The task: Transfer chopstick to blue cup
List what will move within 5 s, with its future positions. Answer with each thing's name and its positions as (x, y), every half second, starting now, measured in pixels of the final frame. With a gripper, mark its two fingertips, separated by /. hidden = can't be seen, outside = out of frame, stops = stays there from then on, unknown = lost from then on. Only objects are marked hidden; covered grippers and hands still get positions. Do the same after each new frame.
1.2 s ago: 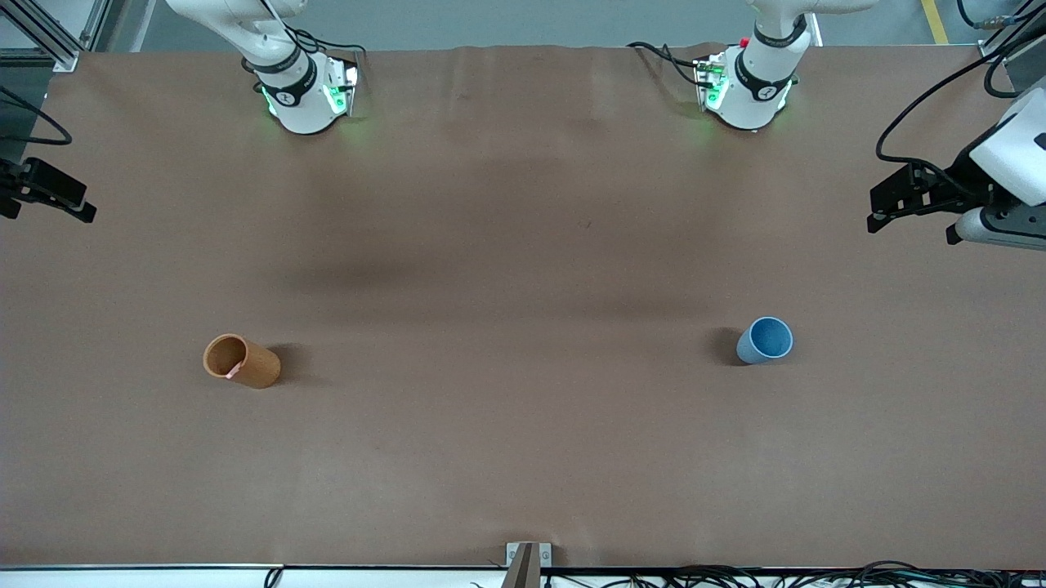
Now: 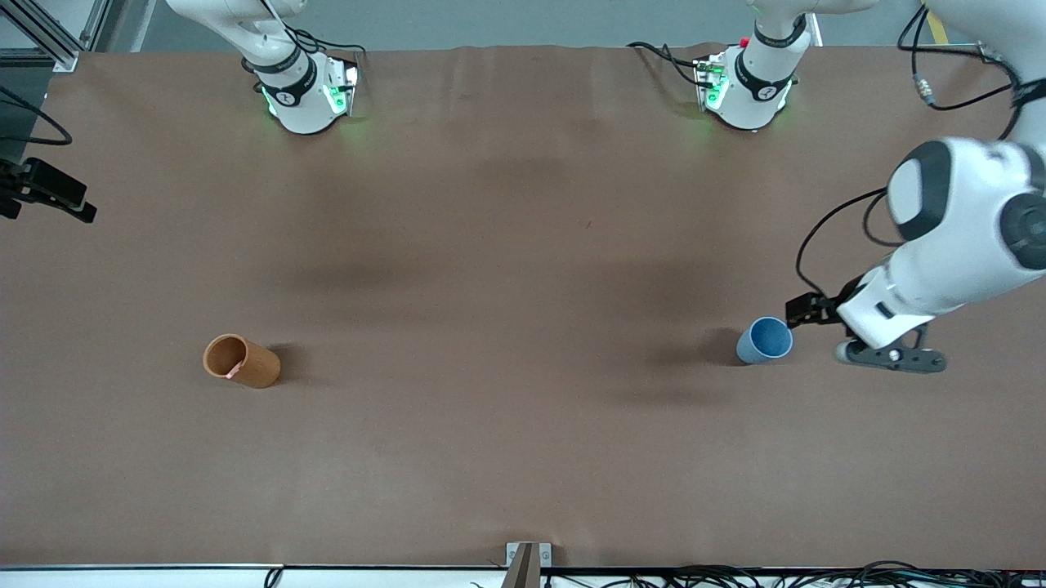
blue cup: (765, 340) (763, 340) (763, 341) (752, 345) (685, 334) (570, 305) stops
robot's left gripper: (789, 324)/(843, 332) (769, 348)/(816, 352) (767, 350)/(793, 352) (779, 355)/(781, 355) (696, 334)/(699, 334) (586, 301)/(589, 301) (578, 307)/(581, 306) (576, 308)/(581, 307) (574, 316)/(604, 310) (673, 309)/(729, 308) (795, 272)/(859, 281)
robot's right gripper: (22, 213)/(92, 217) (20, 215)/(91, 219) (23, 219)/(94, 222) (100, 298)/(164, 297) (170, 343)/(227, 339) (193, 366)/(234, 360) (212, 388)/(247, 378) (223, 383)/(246, 377) (209, 378)/(228, 373) (211, 382)/(229, 377) (214, 381)/(220, 379)

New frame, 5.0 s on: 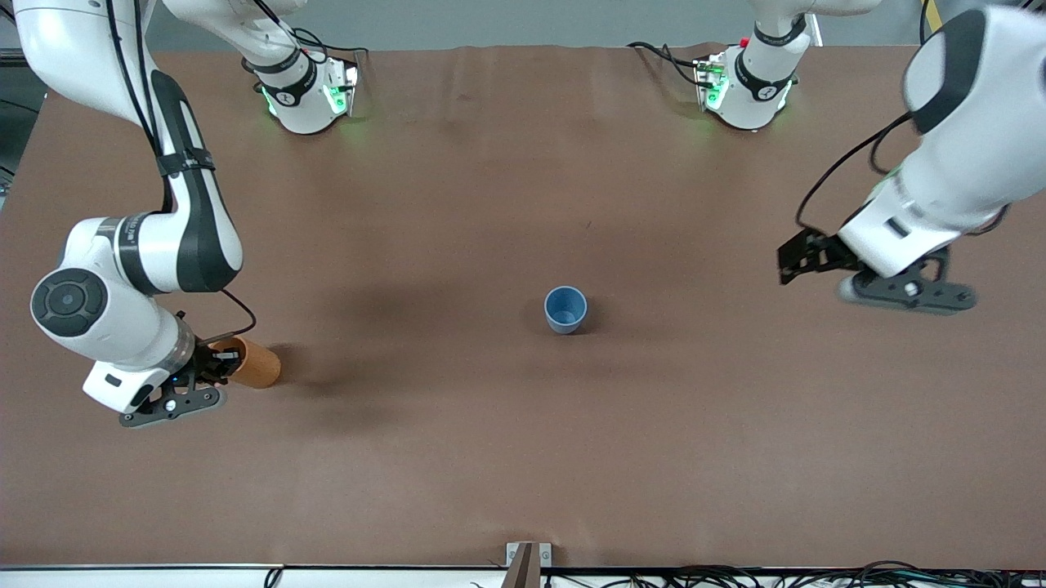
pink chopstick: (239, 367) (199, 349) (256, 335) (403, 319) (521, 292) (552, 293) (552, 301) (544, 307) stops
robot's left gripper: (786, 278)/(849, 287) (843, 196)/(916, 207) (848, 200)/(920, 210) (858, 203)/(930, 214) (866, 202)/(940, 216) (872, 205)/(945, 218) (877, 207)/(951, 219) stops
robot's right gripper: (215, 380)/(221, 379) (153, 358)/(159, 358) (193, 331)/(199, 331) (433, 299)/(438, 299) (521, 271)/(526, 271) (536, 276)/(541, 276) (537, 287)/(550, 287) (497, 297)/(550, 299) (336, 287)/(399, 299) (156, 245)/(220, 266) (48, 201)/(115, 213)

